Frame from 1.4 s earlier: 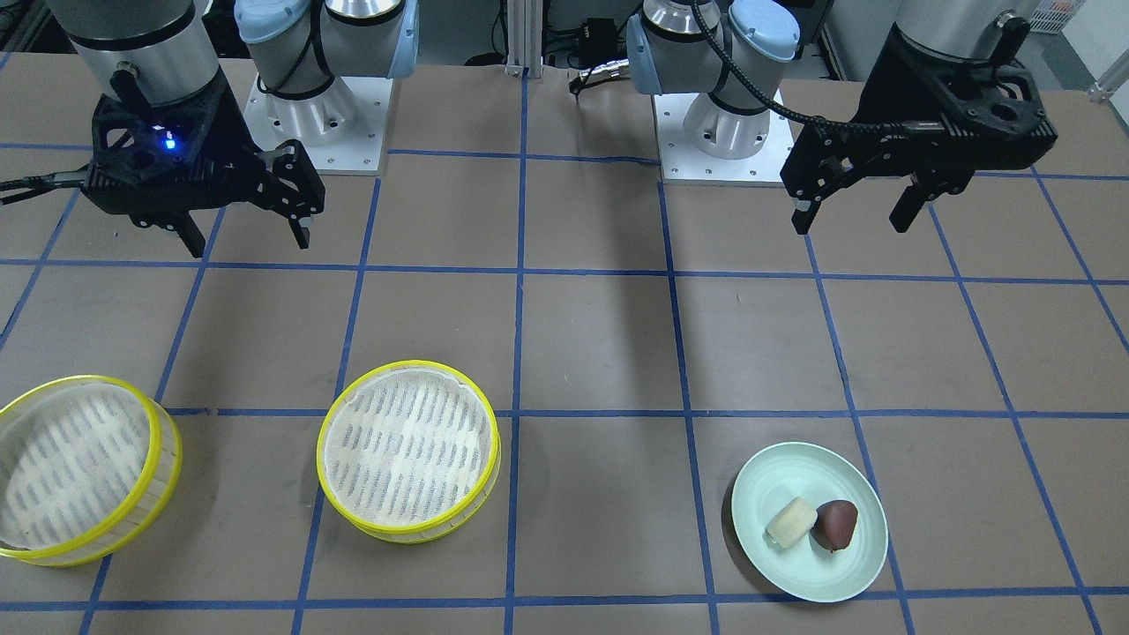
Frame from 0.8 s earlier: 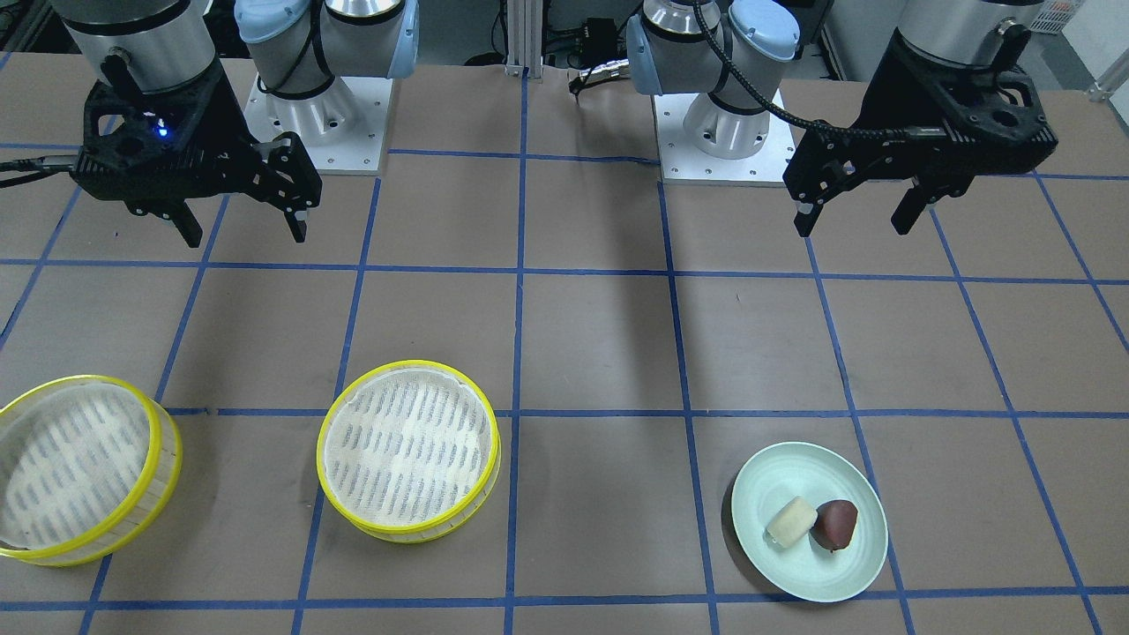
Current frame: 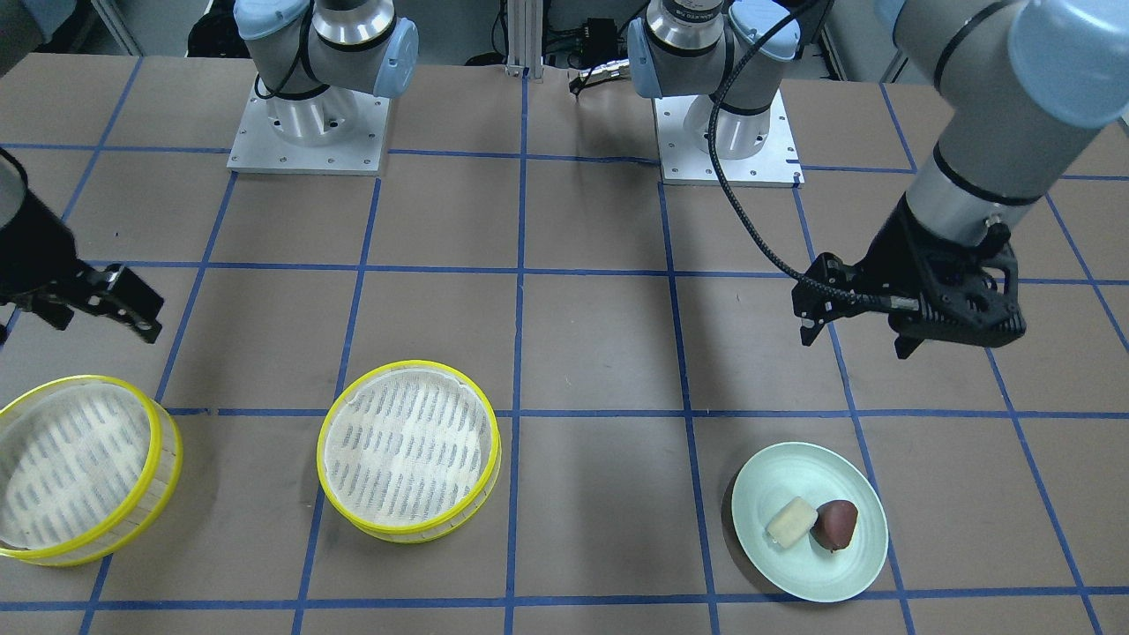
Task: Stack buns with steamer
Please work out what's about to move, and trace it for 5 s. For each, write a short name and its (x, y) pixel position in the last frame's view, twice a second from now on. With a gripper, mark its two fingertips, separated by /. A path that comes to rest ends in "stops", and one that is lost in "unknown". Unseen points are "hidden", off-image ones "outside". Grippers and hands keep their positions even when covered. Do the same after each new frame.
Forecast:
white bun: (792, 522) (792, 522) (792, 522) (792, 523) (792, 524) (773, 528) (691, 536) (553, 503) (476, 480) (450, 465) (439, 450)
yellow-rimmed steamer tray: (79, 469) (79, 469) (79, 469) (80, 469) (82, 468) (79, 466) (63, 460) (76, 456) (93, 451) (102, 444) (106, 438)
robot's left gripper: (892, 357)/(806, 345) (874, 476)/(796, 440) (849, 518)/(786, 471) (825, 536)/(769, 490) (810, 538)/(771, 504) (798, 534)/(789, 528) (711, 536)/(705, 534) (549, 494)/(544, 494) (468, 473)/(462, 473) (470, 454)/(434, 458) (484, 440)/(420, 451)
robot's right gripper: (154, 333)/(71, 322) outside (10, 473)/outside (12, 472)/outside (4, 469)/outside outside outside outside outside (0, 436)/outside (3, 429)/outside

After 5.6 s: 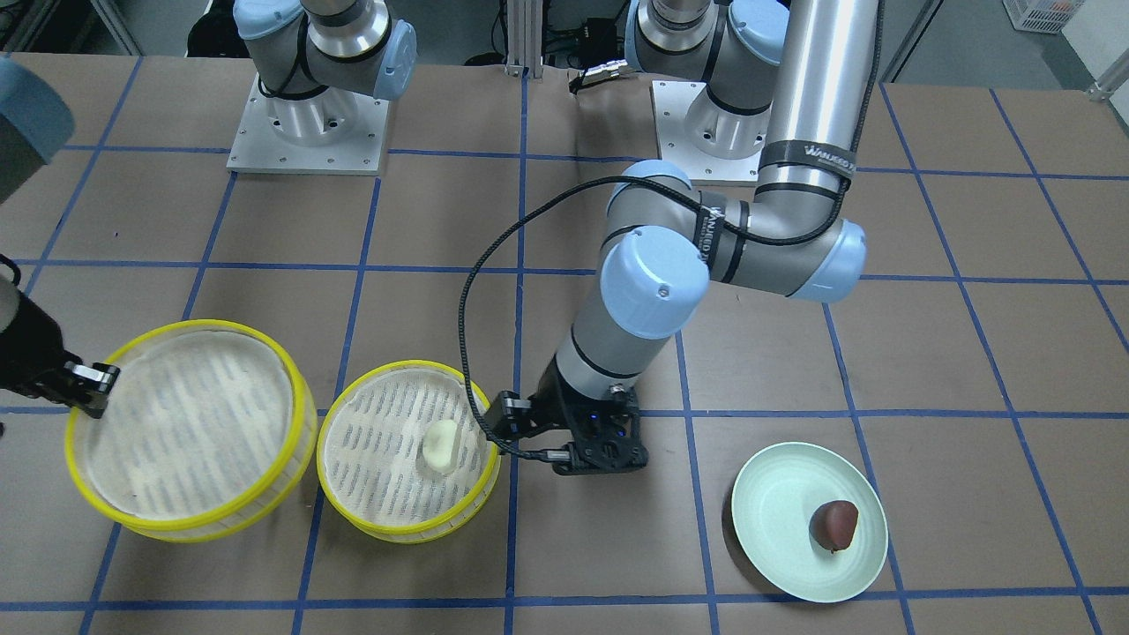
brown bun: (834, 524) (834, 524) (834, 524) (834, 524) (834, 524) (834, 524) (830, 524) (758, 508) (672, 489) (586, 470) (468, 426)
yellow-rimmed steamer tray: (192, 429) (316, 424) (402, 423) stops
robot's left gripper: (571, 447)/(500, 450) (764, 482)/(689, 475) (861, 494)/(786, 474) (885, 518)/(816, 483) (853, 528)/(796, 493) (853, 529)/(804, 497) (848, 528)/(813, 506) (832, 526)/(822, 521) (766, 522)/(759, 521) (580, 462)/(573, 463) (462, 415)/(452, 417)
robot's right gripper: (98, 409)/(91, 408) (269, 393)/(261, 392) (321, 403)/(314, 402) (322, 412)/(315, 411) (322, 419)/(315, 418) (319, 419)/(311, 418) (320, 416)/(313, 415) (334, 414)/(284, 411) (325, 328)/(238, 323) (308, 221)/(216, 216) (297, 195)/(204, 185)

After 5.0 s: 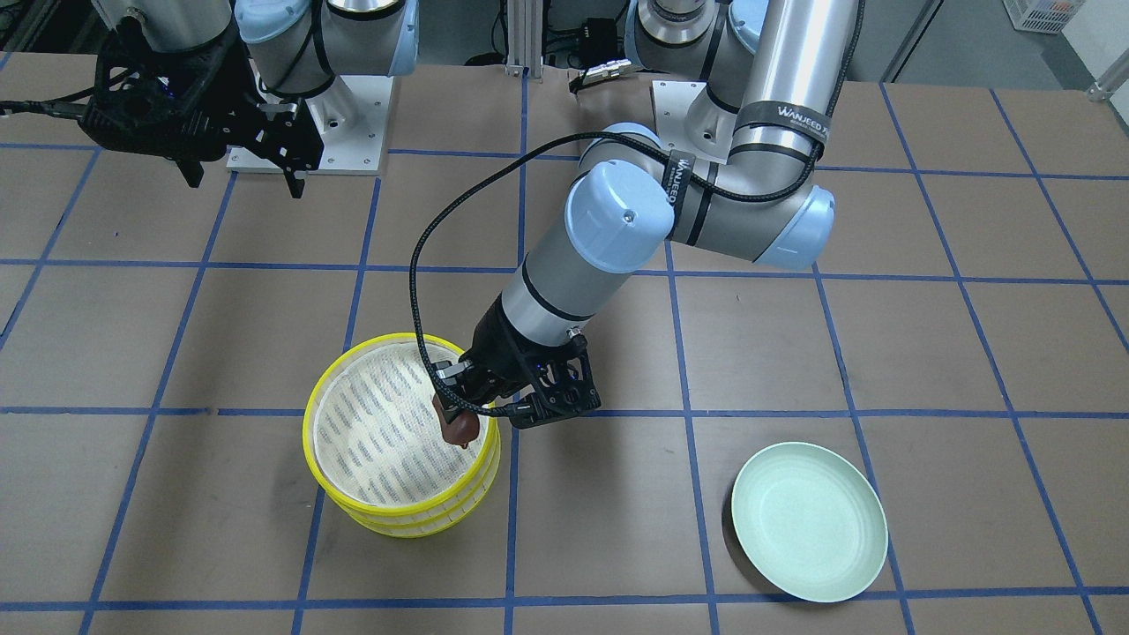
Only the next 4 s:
brown bun: (457, 422) (411, 436) (367, 450) stops
robot's left gripper: (459, 414)/(447, 416) (460, 400)/(407, 412) (484, 397)/(415, 410) (639, 413)/(562, 411) (820, 363)/(732, 361) (872, 297)/(780, 297) (873, 286)/(782, 287) stops

